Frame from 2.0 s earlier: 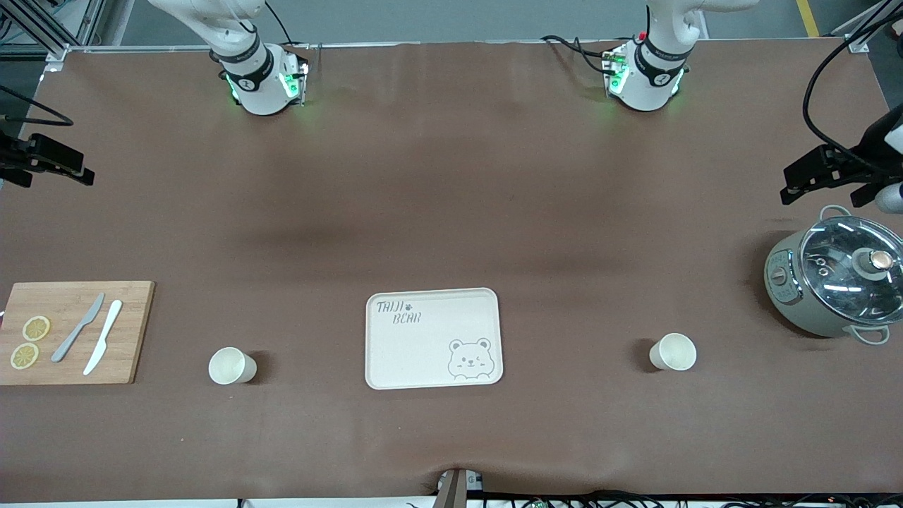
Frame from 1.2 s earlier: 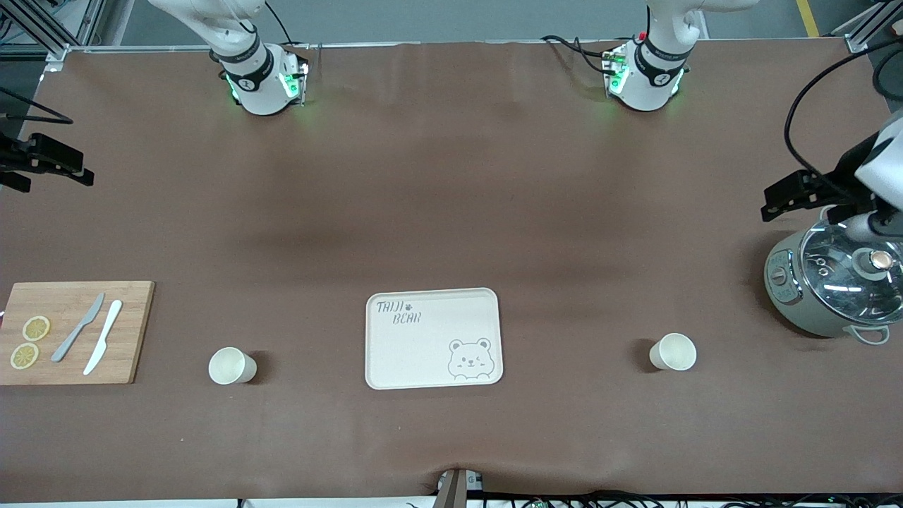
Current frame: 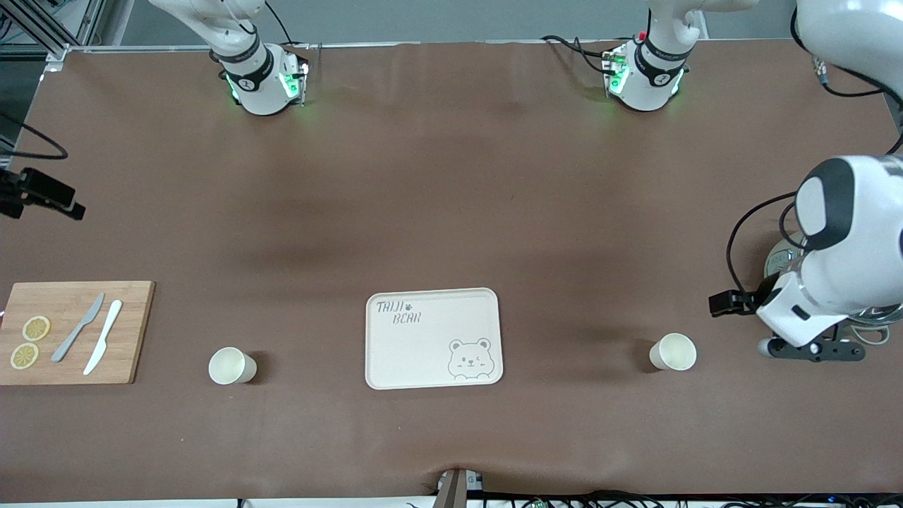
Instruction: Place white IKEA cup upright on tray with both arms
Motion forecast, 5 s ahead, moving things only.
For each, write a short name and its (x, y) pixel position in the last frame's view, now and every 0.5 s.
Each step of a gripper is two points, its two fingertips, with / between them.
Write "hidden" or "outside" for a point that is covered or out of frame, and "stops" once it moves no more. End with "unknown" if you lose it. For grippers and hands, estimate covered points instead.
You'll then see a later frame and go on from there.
white cup: (673, 353) (673, 353) (673, 353) (673, 353) (673, 353) (673, 354) (655, 353) (592, 335) (531, 316) (497, 310) (487, 312)
robot's left gripper: (715, 312)/(766, 314) (708, 338)/(754, 339) (688, 356)/(731, 357) (670, 354)/(709, 355) (673, 355)/(689, 356) (681, 358)/(683, 358) (665, 360)/(667, 360) (601, 338)/(602, 338) (542, 319)/(544, 319) (508, 313)/(510, 313) (490, 317)/(491, 316)
robot's right gripper: (25, 213)/(81, 214) (48, 263)/(100, 265) (109, 323)/(154, 323) (153, 353)/(195, 353) (165, 364)/(206, 363) (178, 370)/(218, 369) (186, 374)/(225, 372) (188, 376)/(227, 375) (189, 378)/(227, 376) (192, 377)/(228, 376) (209, 378)/(219, 378)

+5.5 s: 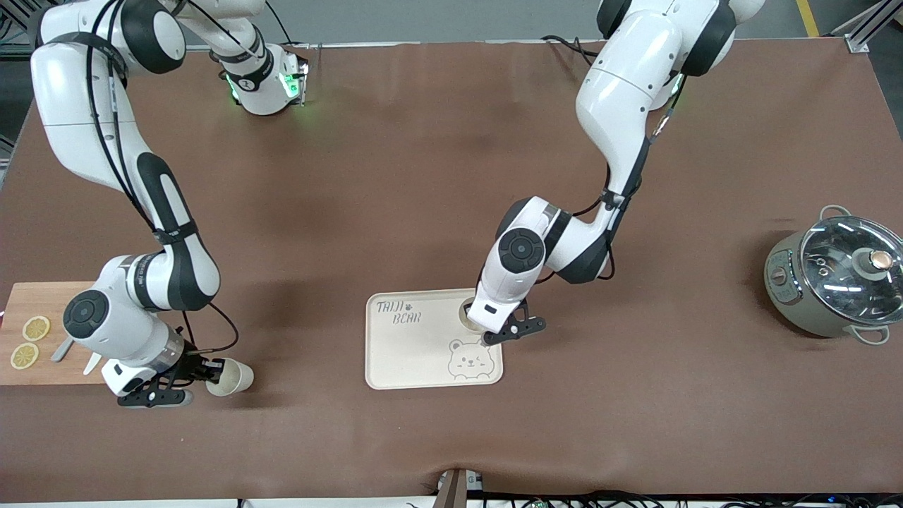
white cup: (230, 377) (232, 375) (249, 375) (303, 370) (347, 357) (361, 350) (375, 343) (386, 338) stops
robot's left gripper: (487, 316)/(488, 315) (478, 318)/(497, 313) (473, 320)/(505, 311) (484, 314)/(518, 303) (513, 321)/(555, 313) (574, 326)/(620, 320) (651, 312)/(701, 305) (725, 289)/(778, 285) (766, 266)/(822, 265) (776, 231)/(833, 230) (772, 204)/(832, 205)
robot's right gripper: (215, 380)/(217, 380) (217, 378)/(219, 378) (232, 377)/(234, 377) (293, 367)/(295, 368) (336, 353)/(338, 353) (359, 340)/(361, 340) (364, 339)/(366, 340) (377, 337)/(379, 337) (373, 335)/(387, 339) (331, 311)/(374, 322) (222, 236)/(276, 245)

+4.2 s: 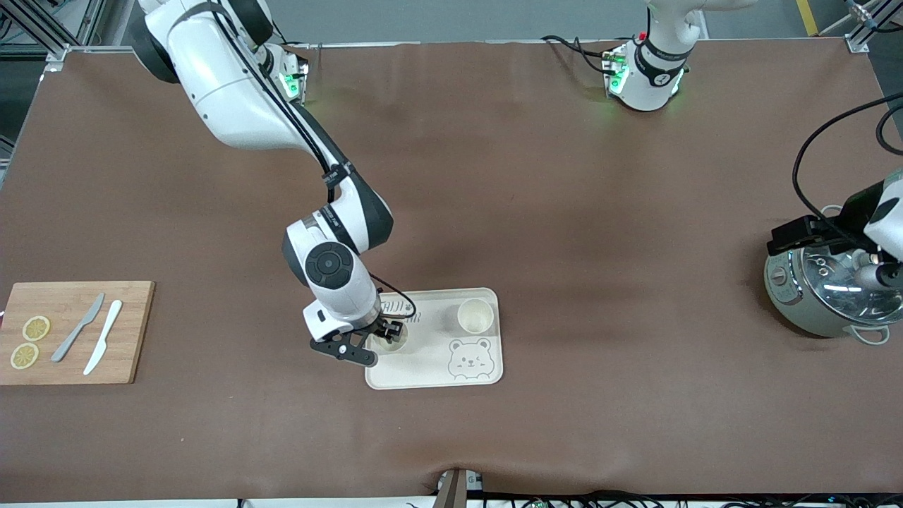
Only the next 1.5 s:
robot's left gripper: (770, 251)/(827, 250) (777, 216)/(837, 216) (770, 196)/(830, 197) (770, 196)/(829, 197)
robot's right gripper: (363, 331)/(391, 338) (290, 284)/(339, 294) (157, 197)/(214, 206) (24, 152)/(85, 158)

